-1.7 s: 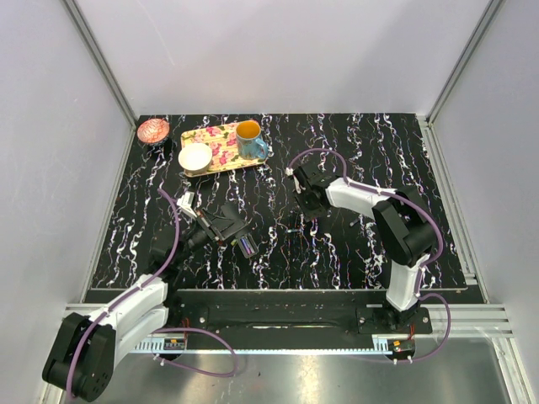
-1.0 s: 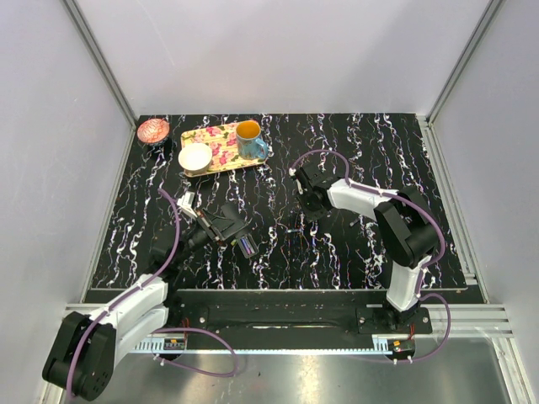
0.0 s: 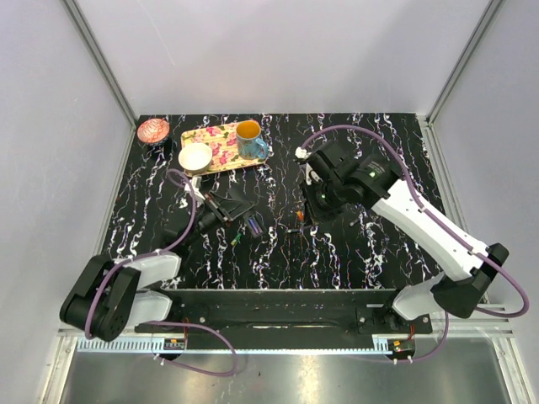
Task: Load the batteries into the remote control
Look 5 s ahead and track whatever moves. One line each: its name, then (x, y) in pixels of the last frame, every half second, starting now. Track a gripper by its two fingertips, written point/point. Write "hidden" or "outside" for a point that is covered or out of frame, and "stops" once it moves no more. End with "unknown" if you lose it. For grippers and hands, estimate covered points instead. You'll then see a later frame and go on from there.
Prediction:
black remote control: (246, 213) (260, 216) (267, 218) (267, 217) (266, 216) (266, 216) (266, 216) (267, 216) (267, 220) (268, 220) (267, 212)
orange-red battery: (300, 216) (289, 227) (282, 233) (280, 233) (279, 231) (279, 230) (279, 230) (280, 231) (280, 235) (279, 234) (278, 227)
left gripper: (255, 205)/(243, 213) (267, 209)/(256, 217) (275, 211)/(264, 219) (274, 210)/(263, 218) (273, 210)/(263, 217) (272, 210)/(262, 217) (272, 210)/(262, 217) (273, 210)/(263, 217) (276, 213)/(265, 220) (277, 212)/(266, 219) (277, 204)/(266, 211)
right gripper: (302, 221)/(307, 224) (291, 231)/(296, 234) (283, 236)/(288, 240) (281, 235)/(287, 240) (280, 234)/(285, 239) (279, 233)/(284, 238) (279, 232)/(284, 237) (276, 222)/(284, 225) (279, 222)/(293, 235) (281, 229)/(301, 250) (278, 239)/(304, 258)

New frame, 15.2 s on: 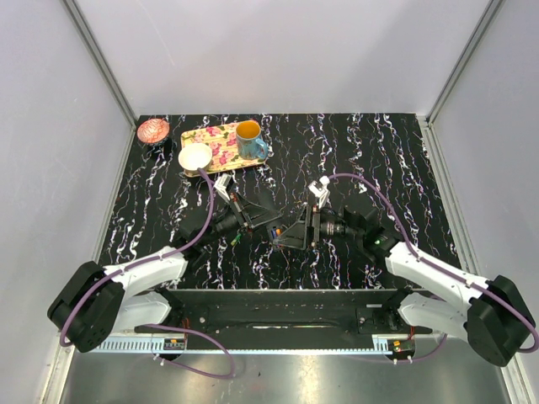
black remote control: (272, 221) (260, 223) (254, 230) (254, 232) (255, 233) (257, 232) (266, 216) (281, 210) stops
orange-red battery: (280, 237) (269, 239) (264, 246) (264, 248) (265, 248) (267, 247) (277, 231) (293, 226) (298, 226) hidden hidden
black battery cover: hidden (318, 217) (318, 217) (317, 218) (317, 218) (319, 218) (322, 209) (307, 214) (298, 214) (296, 216) (295, 218)
left gripper: (282, 215)/(269, 221) (269, 216)/(256, 224) (262, 223)/(250, 230) (263, 225)/(250, 233) (264, 226)/(251, 233) (266, 225)/(254, 233) (277, 210)/(265, 217) (292, 206)/(280, 212) stops
right gripper: (275, 242)/(303, 249) (315, 196)/(322, 208) (317, 223)/(324, 224) (316, 224)/(322, 225) (316, 225)/(322, 226) (319, 225)/(324, 226) (319, 214)/(326, 216) (304, 221)/(311, 223) (296, 220)/(303, 222) (295, 223)/(301, 223) (293, 225)/(300, 224)

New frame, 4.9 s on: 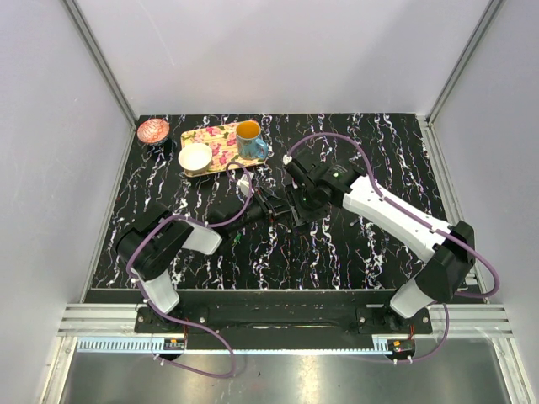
black battery cover: (296, 218) (293, 219) (292, 219) (291, 219) (291, 219) (288, 221) (292, 222) (295, 224) (292, 226) stops
right gripper: (294, 225)/(301, 224) (292, 226)/(298, 225) (290, 226)/(297, 226) (290, 226)/(296, 226) (289, 226)/(296, 226) (286, 221)/(295, 224) (296, 215)/(307, 223) (292, 217)/(311, 225) (288, 220)/(311, 227) stops

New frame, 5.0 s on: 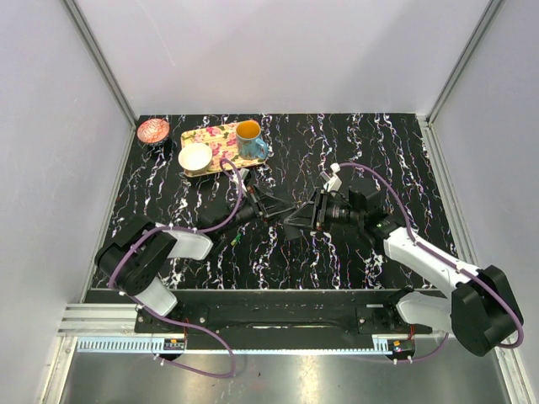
black battery cover: (291, 228) (291, 232) (290, 235) (292, 238) (292, 233) (292, 233) (291, 232) (290, 234) (291, 238) stops
right gripper: (284, 221)/(312, 230) (281, 221)/(309, 228) (281, 222)/(309, 228) (285, 223)/(314, 230) (288, 233)/(318, 240) (287, 232)/(318, 240) (286, 231)/(317, 239) (286, 231)/(315, 240) (286, 231)/(315, 240) (286, 231)/(315, 239) (286, 227)/(316, 236)

